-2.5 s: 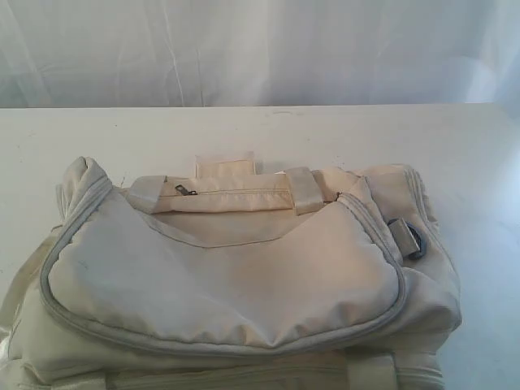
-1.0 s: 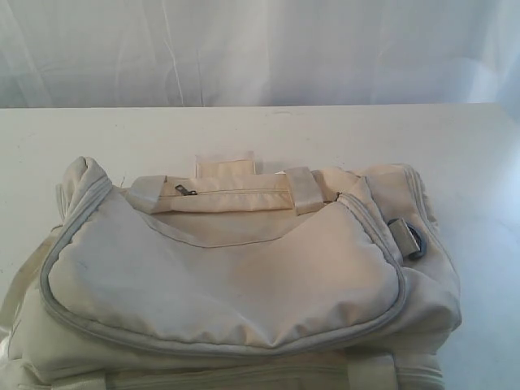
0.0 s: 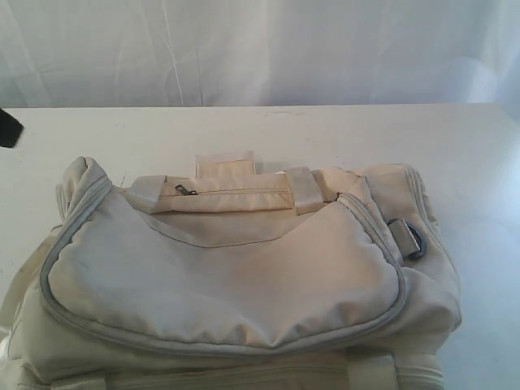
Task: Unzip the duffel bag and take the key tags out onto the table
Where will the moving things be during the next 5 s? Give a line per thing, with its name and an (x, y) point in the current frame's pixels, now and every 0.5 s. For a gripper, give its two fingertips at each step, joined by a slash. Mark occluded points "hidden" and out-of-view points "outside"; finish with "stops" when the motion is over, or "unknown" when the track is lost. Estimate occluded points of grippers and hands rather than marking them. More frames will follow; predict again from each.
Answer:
beige duffel bag: (234, 291) (234, 291) (234, 291) (234, 288) (238, 272) (243, 267) (245, 266) stops
robot's left gripper: (17, 131)/(21, 131) (44, 157)/(70, 159) (83, 191)/(127, 185) (116, 209)/(127, 208) (123, 129)/(131, 128) (129, 126)/(137, 126) (114, 117)/(152, 114) (242, 91)/(279, 81) (293, 154)/(326, 140) (304, 164)/(334, 149) (327, 115)/(329, 114)
robot's right gripper: outside (364, 157)/(377, 159) (349, 184)/(382, 188) (372, 220)/(375, 220) (394, 144)/(396, 144) (396, 139)/(397, 139) (359, 142)/(399, 136) (388, 98)/(435, 90) (392, 107)/(440, 98) (392, 107)/(440, 98) (385, 83)/(432, 75)

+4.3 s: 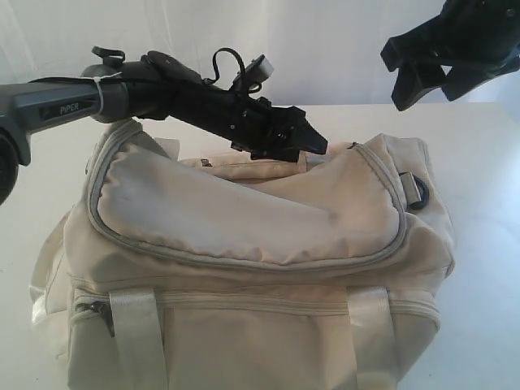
beige duffel bag: (245, 265) (247, 263) (249, 259) (252, 256) stops
robot's left gripper: (302, 159)/(332, 143) (323, 146)/(325, 144) (331, 89)/(333, 88) (331, 91)/(333, 90) (333, 78)/(334, 77) (325, 79)/(327, 78) stops
robot's right gripper: (392, 107)/(440, 98) (391, 104)/(439, 96) (371, 91)/(416, 83) (361, 52)/(393, 68) (342, 81)/(370, 102) (335, 95)/(368, 109) (335, 111)/(361, 118) (347, 92)/(348, 92) (357, 85)/(358, 85) (358, 126)/(358, 126) (343, 128)/(369, 133)

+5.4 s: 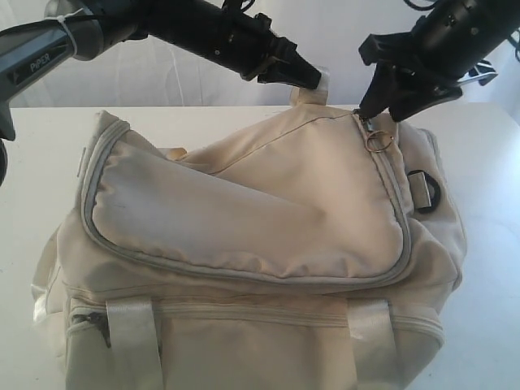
robot's right gripper: (359, 113)/(388, 117) (357, 154)/(386, 159) (348, 139)/(375, 146) (352, 138)/(365, 142) (361, 131)/(362, 132) (367, 132)/(368, 132) (379, 119)/(379, 119) (375, 120)/(376, 120) (377, 121)/(378, 121) (407, 192)/(407, 192) (424, 331)/(425, 331)

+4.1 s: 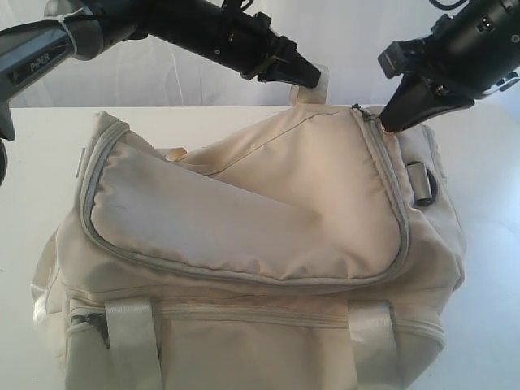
robot's left gripper: (321, 77)/(323, 77) (319, 78)/(321, 77) (321, 81)/(323, 80) (321, 81)/(322, 80) (311, 79)/(328, 74) (262, 63)/(285, 55) (241, 125)/(263, 117) (248, 247)/(261, 257) (384, 345)/outside (399, 323)/(459, 361) (381, 325)/(451, 354)
robot's right gripper: (383, 127)/(384, 127) (420, 226)/(420, 226) (400, 353)/(401, 353) (379, 360)/(380, 360) (381, 347)/(382, 347) (382, 336)/(384, 337) (362, 328)/(399, 333) (366, 250)/(405, 249) (395, 205)/(439, 204) (394, 211)/(438, 211) (394, 206)/(439, 206)

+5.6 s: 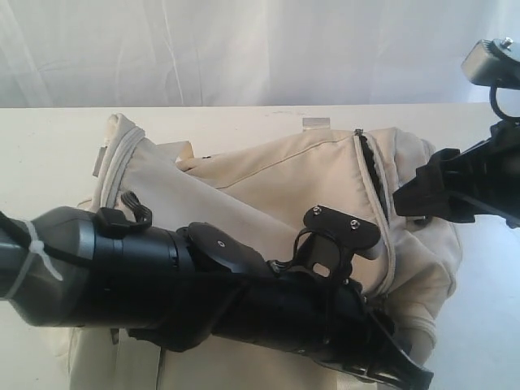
robot's left gripper: (379, 336)/(421, 353) (387, 320)/(429, 336) (409, 331)/(453, 353) (390, 320)/(433, 343) (383, 328)/(425, 352) (375, 338)/(416, 366) (299, 340)/(330, 366) (239, 309)/(266, 332) (165, 291)/(190, 314) (79, 259)/(106, 280) (20, 241)/(49, 261)
robot's right gripper: (394, 205)/(438, 206) (394, 205)/(439, 206) (391, 206)/(436, 207) (361, 233)/(401, 238) (375, 247)/(378, 248) stops

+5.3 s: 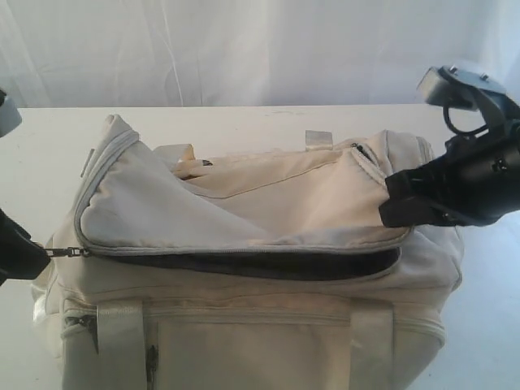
robot's left gripper: (19, 241)/(48, 260) (21, 241)/(50, 261) (26, 239)/(55, 257) (17, 221)/(45, 240) (15, 211)/(44, 230) (33, 184)/(64, 200) (86, 132)/(100, 137) (41, 182)/(44, 183) (54, 172)/(55, 172) (83, 184)/(85, 189) (96, 197)/(103, 195)
robot's right gripper: (380, 222)/(384, 222) (367, 152)/(409, 133) (205, 223)/(239, 164) (123, 299)/(142, 233) (132, 267)/(133, 264) (140, 282)/(140, 279) (142, 286)/(143, 283) (147, 296)/(148, 293) (150, 302)/(151, 298) stops

